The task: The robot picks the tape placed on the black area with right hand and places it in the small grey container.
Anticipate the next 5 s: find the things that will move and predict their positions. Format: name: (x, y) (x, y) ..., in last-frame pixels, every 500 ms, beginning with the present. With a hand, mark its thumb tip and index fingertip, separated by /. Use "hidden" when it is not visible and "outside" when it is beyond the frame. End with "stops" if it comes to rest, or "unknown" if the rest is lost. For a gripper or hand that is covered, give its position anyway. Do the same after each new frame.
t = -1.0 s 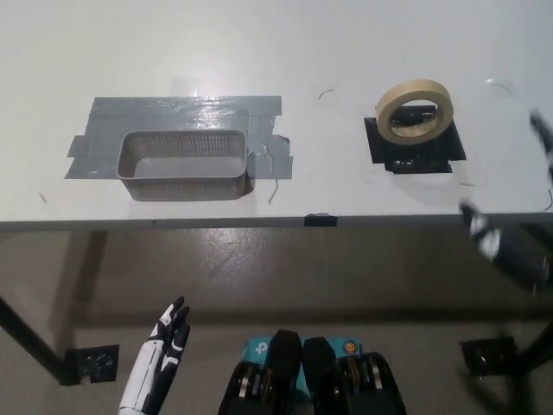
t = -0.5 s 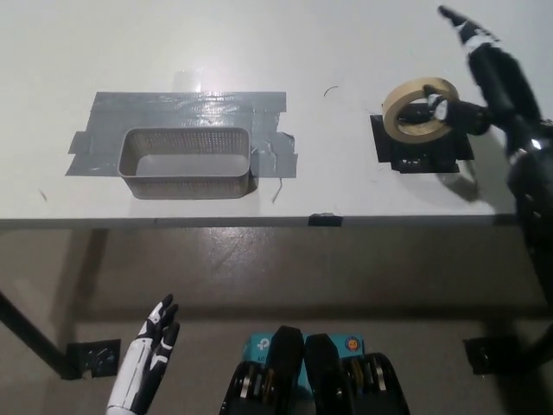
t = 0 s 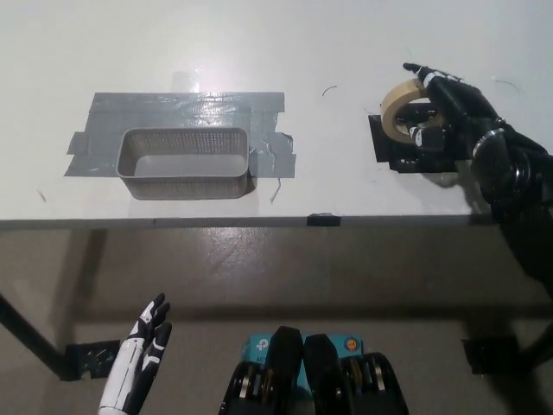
beige masking tape roll: (419, 111) (419, 111) (422, 110) (415, 102) (331, 46) (208, 51) (207, 104) (200, 147) stops
left robot hand: (168, 324)/(162, 295) (164, 322)/(160, 293) (163, 319)/(160, 290) (162, 314)/(160, 284) (165, 309)/(164, 280) (172, 307)/(171, 276) (185, 300)/(184, 266) (197, 296)/(192, 259) (205, 287)/(199, 249) (201, 276)/(200, 242) (200, 273)/(196, 242)
right robot hand: (405, 126)/(404, 66) (401, 127)/(402, 63) (423, 117)/(419, 66) (421, 94)/(423, 59) (336, 34)/(331, 5) (212, 36)/(206, 11) (208, 83)/(196, 51) (212, 118)/(196, 57) (203, 130)/(200, 38) (252, 52)/(296, 0) (367, 230)/(403, 132)

